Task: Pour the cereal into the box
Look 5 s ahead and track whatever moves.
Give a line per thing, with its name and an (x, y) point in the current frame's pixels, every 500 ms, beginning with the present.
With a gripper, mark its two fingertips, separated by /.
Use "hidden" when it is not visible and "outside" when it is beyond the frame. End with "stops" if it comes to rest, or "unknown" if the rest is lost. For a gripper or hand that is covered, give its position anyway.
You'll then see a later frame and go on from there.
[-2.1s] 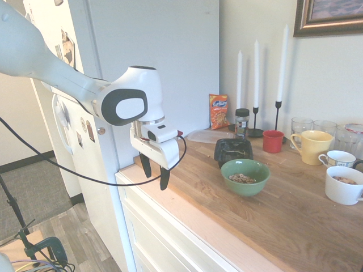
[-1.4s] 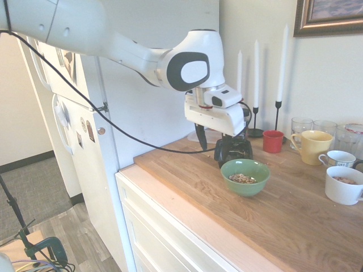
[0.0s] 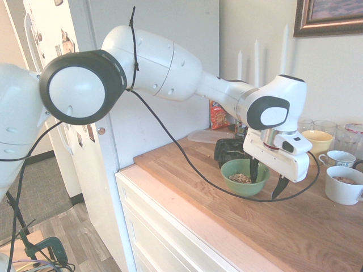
green bowl: (245, 177) (245, 177) (245, 177) (244, 177) (247, 176) (251, 157) (252, 143) (260, 138) (263, 134) (261, 135) (260, 134)
cereal pieces: (242, 179) (242, 179) (242, 179) (242, 178) (247, 178) hidden hidden hidden hidden hidden (248, 150)
gripper: (275, 196)/(255, 182) (274, 198)/(257, 186) (267, 195)/(257, 188) (261, 192)/(259, 190) (264, 185)/(263, 184) (270, 164)/(268, 164) (264, 140)/(262, 140) (279, 134)/(277, 135) (279, 122)/(278, 123) (269, 124)/(269, 125) (271, 121)/(270, 122)

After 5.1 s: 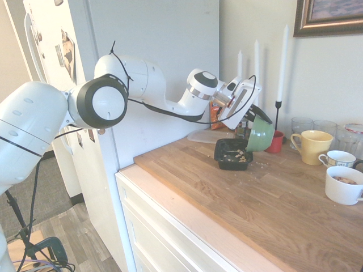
green bowl: (260, 134) (258, 132) (256, 131) (255, 129) (254, 127) (250, 123) (248, 123) (246, 125) (247, 128) (256, 139) (263, 159)
cereal pieces: (248, 150) (245, 152) (241, 154) (237, 155) (235, 156) stops
gripper: (269, 121)/(268, 122) (264, 119)/(263, 120) (262, 119)/(261, 120) (260, 112)/(260, 113) (259, 109)/(258, 110) (252, 106)/(252, 107) (249, 109)/(249, 110) (252, 109)/(251, 110) (265, 124)/(263, 124) (275, 145)/(274, 144) (280, 176)/(279, 175)

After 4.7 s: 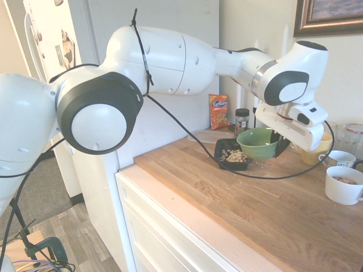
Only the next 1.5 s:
green bowl: (259, 143) (265, 170) (268, 178) (269, 180)
gripper: (277, 156)/(276, 156) (281, 186)/(280, 184) (284, 194)/(283, 192) (283, 197)/(282, 196)

